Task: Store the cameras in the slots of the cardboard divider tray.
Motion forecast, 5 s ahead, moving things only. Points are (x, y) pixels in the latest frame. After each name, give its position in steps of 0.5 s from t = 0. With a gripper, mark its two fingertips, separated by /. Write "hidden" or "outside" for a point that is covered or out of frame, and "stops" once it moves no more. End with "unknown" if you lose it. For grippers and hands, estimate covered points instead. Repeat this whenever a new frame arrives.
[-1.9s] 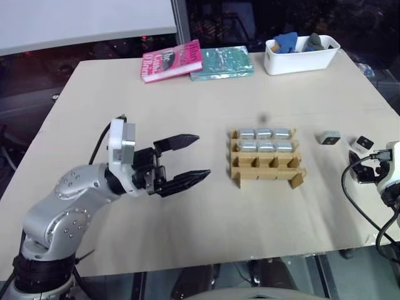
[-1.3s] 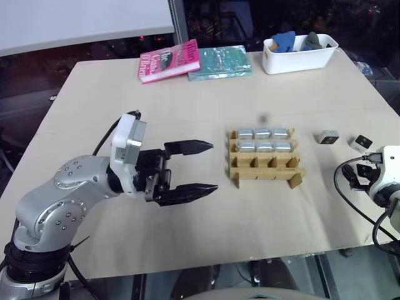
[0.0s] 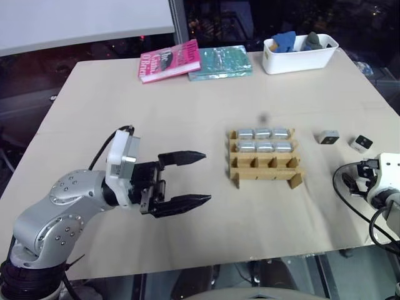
small silver and black camera: (362, 172) (326, 159) (280, 143) (234, 126) (239, 131) (245, 145) (246, 154) (247, 159) stops
left gripper: (206, 156)/(212, 197) (216, 148)/(221, 177) (228, 139)/(232, 151) (240, 129)/(242, 126) (240, 132)/(243, 135) (245, 139)/(249, 151) (246, 149)/(249, 160) (246, 149)/(249, 163) (242, 134)/(248, 158) (221, 121)/(231, 142) (204, 124)/(215, 152)
right gripper: (343, 173)/(367, 162) (314, 163)/(330, 150) (272, 151)/(284, 133) (229, 139)/(238, 116) (245, 150)/(261, 124) (282, 181)/(306, 149) (295, 197)/(320, 166) (304, 204)/(330, 172) (306, 199)/(332, 167) (315, 181)/(339, 155) (340, 146)/(362, 136)

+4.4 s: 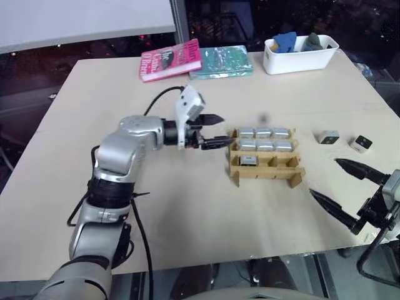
small silver and black camera: (361, 144) (361, 144) (361, 144) (361, 144) (358, 142) (360, 140) (334, 118) (264, 137) (254, 135) (258, 130) (261, 136)
left gripper: (225, 120)/(235, 140) (205, 123)/(216, 150) (200, 129)/(214, 161) (203, 130)/(217, 164) (206, 136)/(217, 175) (204, 136)/(216, 175) (207, 124)/(223, 149) (241, 133)/(247, 131) (253, 135)/(257, 134) (255, 132)/(259, 130) (259, 135)/(262, 137)
right gripper: (309, 189)/(334, 159) (338, 148)/(359, 136) (349, 141)/(371, 137) (348, 142)/(369, 137) (346, 143)/(367, 137) (349, 144)/(366, 136) (325, 127)/(343, 117) (259, 150)/(271, 128) (248, 148)/(260, 124) (241, 159)/(262, 119) (268, 167)/(292, 136)

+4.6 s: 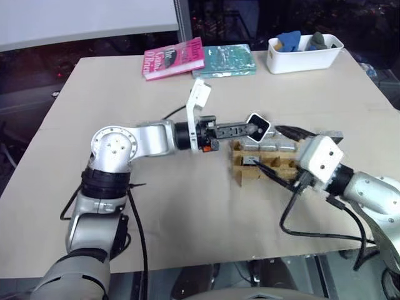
small silver and black camera: (258, 127) (262, 138) (265, 148) (267, 156) (267, 161) (263, 160) (264, 161) (264, 161) (265, 161) stops
small silver and black camera: (333, 137) (332, 137) (331, 137) (330, 137) (329, 136) (324, 134) (325, 135) (325, 135) (313, 141) (299, 148) (292, 153)
left gripper: (255, 130)/(259, 127) (260, 136)/(263, 140) (265, 142)/(267, 152) (267, 146)/(270, 162) (261, 137)/(264, 165) (232, 128)/(243, 158) (206, 154)/(220, 189) (202, 154)/(217, 189) (201, 157)/(215, 193) (202, 160)/(214, 198) (196, 161)/(208, 196)
right gripper: (252, 159)/(274, 127) (272, 169)/(296, 138) (291, 179)/(318, 149) (302, 185)/(331, 156) (307, 177)/(334, 150) (324, 151)/(343, 125) (327, 143)/(340, 119) (319, 144)/(331, 124) (311, 147)/(318, 134) (300, 154)/(304, 142) (299, 162)/(303, 148)

